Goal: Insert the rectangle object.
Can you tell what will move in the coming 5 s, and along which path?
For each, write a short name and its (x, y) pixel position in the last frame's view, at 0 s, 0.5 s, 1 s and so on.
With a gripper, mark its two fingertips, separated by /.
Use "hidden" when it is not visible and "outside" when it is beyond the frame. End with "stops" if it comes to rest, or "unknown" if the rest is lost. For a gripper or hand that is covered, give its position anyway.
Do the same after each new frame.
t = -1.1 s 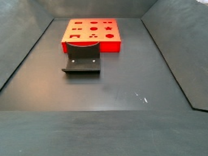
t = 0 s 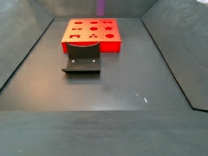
purple rectangular peg: (101, 5) (92, 5) (84, 5) (79, 6) (76, 9) (75, 11) (76, 9) (77, 8) (76, 9) (76, 11) (76, 12)
robot gripper: outside outside outside (75, 1)/(83, 1) (71, 3)/(81, 4) (70, 5)/(80, 6) (71, 3)/(80, 4) (71, 2)/(81, 2) (71, 3)/(80, 3) (70, 7)/(79, 6) (70, 7)/(80, 6)

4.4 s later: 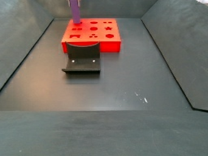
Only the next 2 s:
purple rectangular peg: (75, 11) (76, 12) (77, 12) (78, 16) (79, 21)
robot gripper: (70, 7)/(79, 6) (70, 7)/(80, 6) (71, 7)/(80, 6) (72, 12)/(81, 11) (73, 18)/(83, 18)

